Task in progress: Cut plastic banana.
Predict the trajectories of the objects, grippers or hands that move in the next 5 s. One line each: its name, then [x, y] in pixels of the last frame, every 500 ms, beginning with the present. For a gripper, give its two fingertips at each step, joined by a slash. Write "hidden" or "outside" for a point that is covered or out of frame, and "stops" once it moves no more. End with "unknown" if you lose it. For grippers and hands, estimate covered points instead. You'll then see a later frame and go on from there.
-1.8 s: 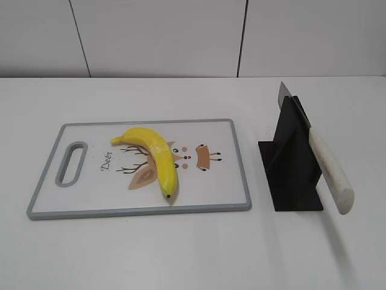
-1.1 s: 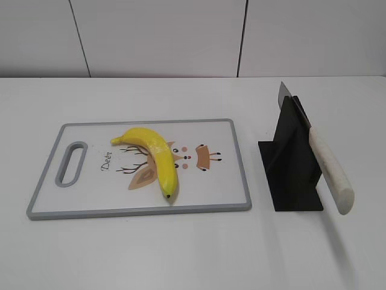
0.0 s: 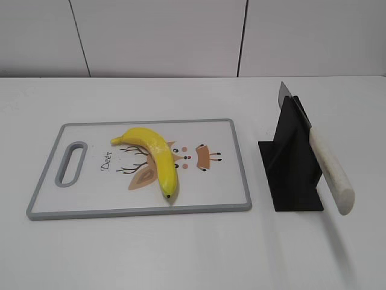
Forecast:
white-handled knife: [317, 148] [317, 148] [317, 148] [317, 148] [317, 148] [317, 148] [321, 137] [329, 110] [330, 79] [301, 44] [253, 47]
robot's right gripper: outside outside outside [360, 160]/outside [322, 176]/[361, 173] [300, 197]/[333, 196] [314, 187]/[326, 187] [324, 169]/[337, 168] [333, 107]/[346, 107] [318, 80]/[327, 76] [289, 68]/[292, 60]

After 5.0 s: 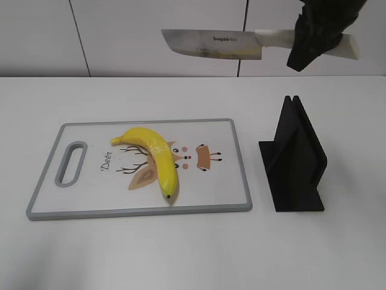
white-handled knife: [256, 45] [220, 76] [187, 96] [174, 94] [173, 93] [176, 104] [180, 114] [183, 118] [185, 113] [188, 87] [204, 92]
robot's left gripper: outside [49, 26]/[55, 56] [113, 76]/[109, 104] [120, 99]/[117, 122] [116, 111]/[116, 111] [123, 115]/[123, 115] [128, 135]/[128, 135] [135, 144]/[135, 145] [123, 113]/[123, 114] [121, 93]/[121, 99] [102, 52]/[115, 82]
robot's right gripper: [293, 67]/[296, 60] [253, 75]/[253, 68] [222, 94]/[220, 88] [213, 92]/[211, 85] [213, 91]/[211, 85] [223, 106]/[222, 100] [226, 128]/[225, 122] [232, 151]/[230, 145] [231, 112]/[230, 106] [234, 95]/[232, 88] [239, 91]/[238, 84]

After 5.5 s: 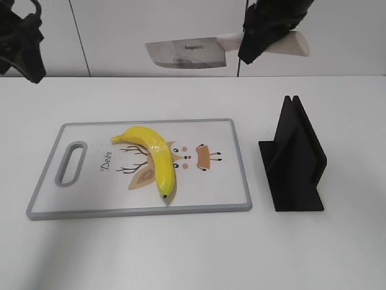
white-handled knife: [227, 50] [267, 68] [305, 83] [332, 93] [331, 103] [323, 118] [317, 133] [315, 143] stops
robot's left gripper: [10, 65]/[42, 80] outside/[4, 77] outside outside outside stops
robot's right gripper: [245, 59]/[250, 55] [266, 84]/[275, 82] [314, 93]/[326, 93] [329, 104]/[342, 105] [332, 112]/[344, 113] [317, 134]/[329, 135] [314, 156]/[333, 157] [304, 141]/[351, 141] [381, 96]/outside outside outside

